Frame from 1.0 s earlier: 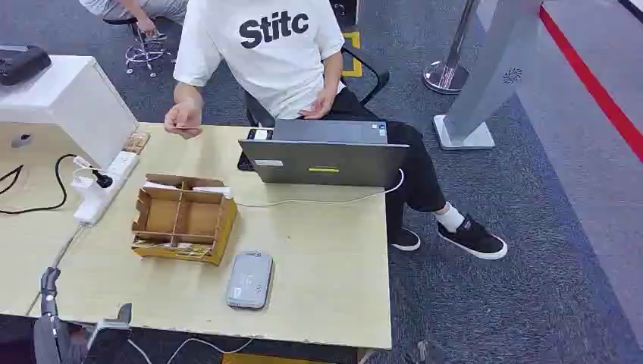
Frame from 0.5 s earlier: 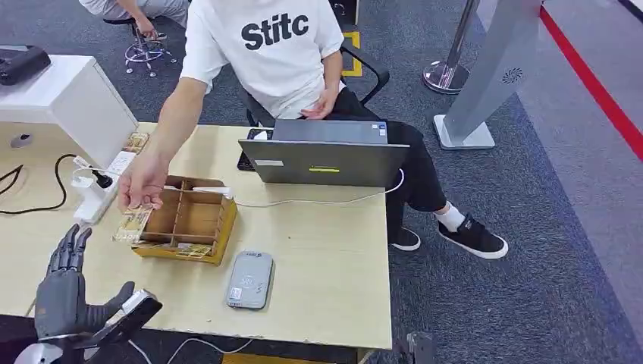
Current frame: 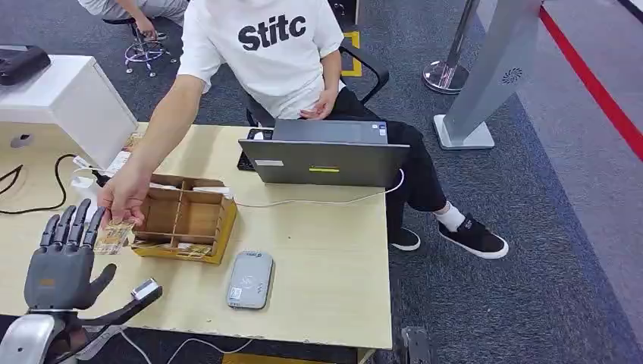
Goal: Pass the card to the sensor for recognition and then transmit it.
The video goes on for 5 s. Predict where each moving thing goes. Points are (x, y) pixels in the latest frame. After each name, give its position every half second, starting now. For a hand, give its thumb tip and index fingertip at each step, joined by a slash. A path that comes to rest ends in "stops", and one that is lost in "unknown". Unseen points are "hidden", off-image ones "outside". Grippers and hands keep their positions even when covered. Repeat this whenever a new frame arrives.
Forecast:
yellow patterned card: (114, 237) (120, 219) (171, 231) (223, 261) (222, 269) (219, 273) (208, 255) (188, 234) (170, 216) (181, 155) (188, 171)
left robot hand: (113, 266)/(101, 210) (119, 229)/(114, 213) (176, 238)/(175, 226) (228, 266)/(230, 254) (227, 274)/(231, 262) (224, 279)/(229, 267) (214, 262)/(217, 249) (194, 240)/(195, 227) (175, 221)/(171, 210) (186, 228)/(168, 178) (185, 276)/(189, 219)
human hand on the left: (117, 219)/(138, 221) (114, 210)/(132, 214) (135, 204)/(126, 221) (185, 173)/(174, 192) (183, 169)/(175, 183) (180, 169)/(173, 181) (172, 172)/(165, 183) (167, 182)/(166, 191) (166, 206)/(181, 209) (175, 153)/(183, 161) (188, 168)/(175, 184)

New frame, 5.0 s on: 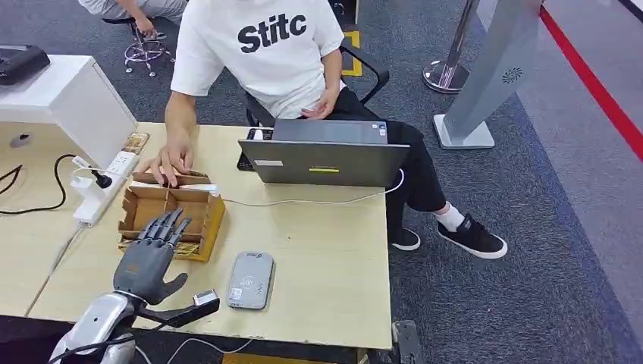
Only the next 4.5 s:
yellow patterned card: (188, 171) (220, 166) (208, 173) stops
yellow patterned card: (181, 247) (181, 247) (181, 247) (181, 247) (181, 247) (168, 232) (150, 189) (162, 165) (181, 146) (205, 164)
left robot hand: (185, 276)/(189, 219) (178, 266)/(181, 215) (185, 269)/(191, 222) (185, 260)/(190, 229) (183, 252)/(185, 239) (177, 236)/(175, 224) (160, 192)/(157, 182) (161, 199)/(141, 172) (164, 212)/(120, 161) outside
right robot hand: (390, 352)/(398, 323) (390, 352)/(398, 323) (390, 352)/(398, 323) (390, 352)/(398, 323) (390, 352)/(398, 323) (390, 352)/(398, 323) (390, 352)/(398, 323) (391, 353)/(399, 324) (400, 357)/(412, 334) (412, 362)/(426, 346)
human hand on the left: (188, 168)/(175, 184) (215, 158)/(211, 168) (195, 159)/(186, 172) (183, 173)/(166, 186) (183, 173)/(166, 186) (183, 173)/(166, 185) (161, 158)/(134, 178) (156, 164)/(170, 169) (174, 148)/(179, 156) (205, 163)/(199, 171)

